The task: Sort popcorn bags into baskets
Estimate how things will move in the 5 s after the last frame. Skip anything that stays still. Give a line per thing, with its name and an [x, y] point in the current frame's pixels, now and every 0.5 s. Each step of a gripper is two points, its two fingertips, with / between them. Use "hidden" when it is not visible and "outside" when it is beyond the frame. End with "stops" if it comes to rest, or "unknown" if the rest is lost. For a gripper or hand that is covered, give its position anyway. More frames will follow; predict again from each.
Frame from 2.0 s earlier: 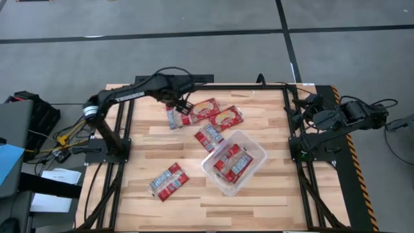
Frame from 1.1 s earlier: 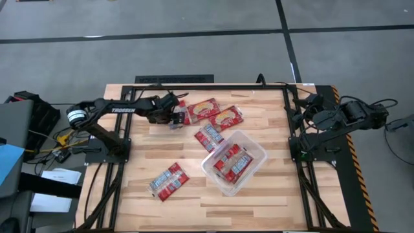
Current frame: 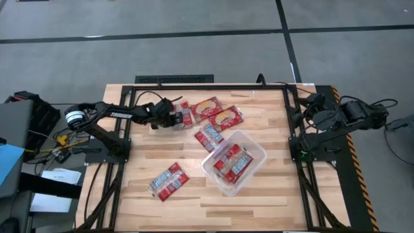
red popcorn bag: [181, 116] [199, 120] [218, 124] [232, 143] [231, 147] [231, 147] [233, 151] [235, 152] [236, 154] [233, 159] [228, 162]
robot's left gripper: [176, 124]/[176, 124] [185, 116]/[185, 116] [207, 125]/[207, 125] [224, 149]/[224, 149] [221, 151]/[221, 151] [221, 151]/[221, 151] [221, 147]/[221, 147] [223, 152]/[223, 152] [227, 157]/[227, 157] [228, 157]/[229, 158] [221, 145]/[227, 151]

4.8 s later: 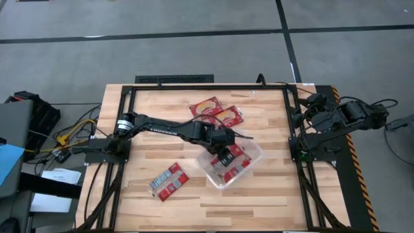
red popcorn bag: [206, 109] [206, 109] [206, 109] [206, 109] [206, 109] [208, 107] [209, 106] [218, 122] [226, 138] [225, 144] [224, 150]
robot's left gripper: [223, 149]/[227, 154] [217, 128]/[224, 134] [198, 92]/[203, 98] [199, 96]/[202, 103] [199, 104]/[202, 111] [202, 113]/[202, 113] [204, 104]/[204, 104] [210, 109]/[210, 109] [222, 136]/[222, 136] [221, 143]/[221, 143] [217, 139]/[218, 141]

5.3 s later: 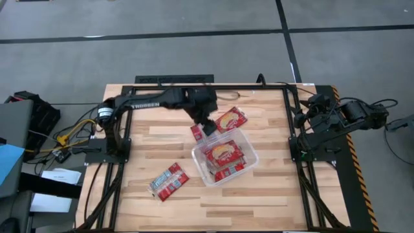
red popcorn bag: [204, 135] [204, 135] [204, 135] [203, 134] [197, 132] [192, 128] [190, 122] [192, 113] [200, 112] [205, 133] [206, 137]
robot's left gripper: [211, 126]/[215, 131] [197, 122]/[197, 129] [205, 125]/[202, 133] [207, 129]/[202, 136] [199, 133]/[198, 134] [189, 124]/[189, 124] [189, 117]/[189, 117] [190, 111]/[190, 111] [203, 101]/[203, 101] [213, 114]/[213, 114] [185, 99]/[188, 106]

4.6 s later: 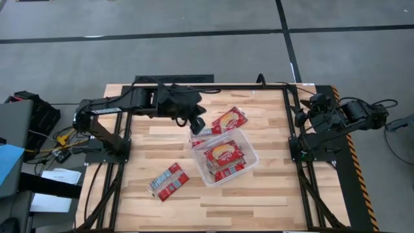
red popcorn bag: [206, 137] [206, 137] [206, 137] [206, 137] [207, 137] [206, 136] [202, 134] [191, 130] [191, 130] [191, 130] [194, 130]
robot's left gripper: [206, 109]/[206, 110] [181, 99]/[186, 108] [195, 116]/[198, 127] [203, 126]/[204, 137] [205, 130]/[206, 142] [200, 138]/[201, 143] [197, 137]/[197, 137] [189, 126]/[189, 126] [187, 116]/[187, 117] [171, 120]/[177, 127] [176, 123]/[182, 131]

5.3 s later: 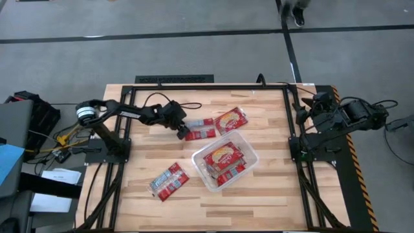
red popcorn bag: [199, 129] [198, 131] [199, 123] [209, 112] [218, 138] [223, 152] [228, 152] [227, 157] [228, 162] stops
robot's left gripper: [180, 129]/[185, 136] [185, 130]/[185, 130] [189, 121]/[189, 121] [192, 109]/[192, 109] [202, 138]/[203, 138] [208, 158]/[208, 158] [213, 154]/[214, 154] [213, 148]/[219, 149] [225, 136]/[231, 138] [217, 99]/[223, 104] [216, 109]/[222, 115]

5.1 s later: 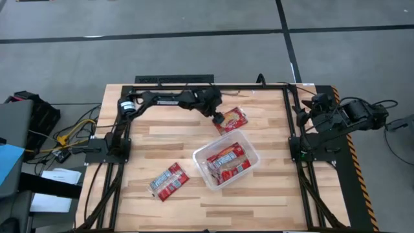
red popcorn bag: [230, 120] [228, 120] [226, 119] [222, 118] [208, 116] [202, 118] [218, 127] [231, 144] [228, 158] [223, 164] [224, 164]
robot's left gripper: [216, 112]/[222, 118] [213, 118]/[217, 125] [212, 124]/[212, 124] [211, 116]/[211, 116] [203, 110]/[203, 110] [196, 113]/[196, 113] [211, 120]/[211, 120] [224, 133]/[224, 133] [231, 140]/[231, 140] [227, 142]/[227, 142] [170, 155]/[172, 160]

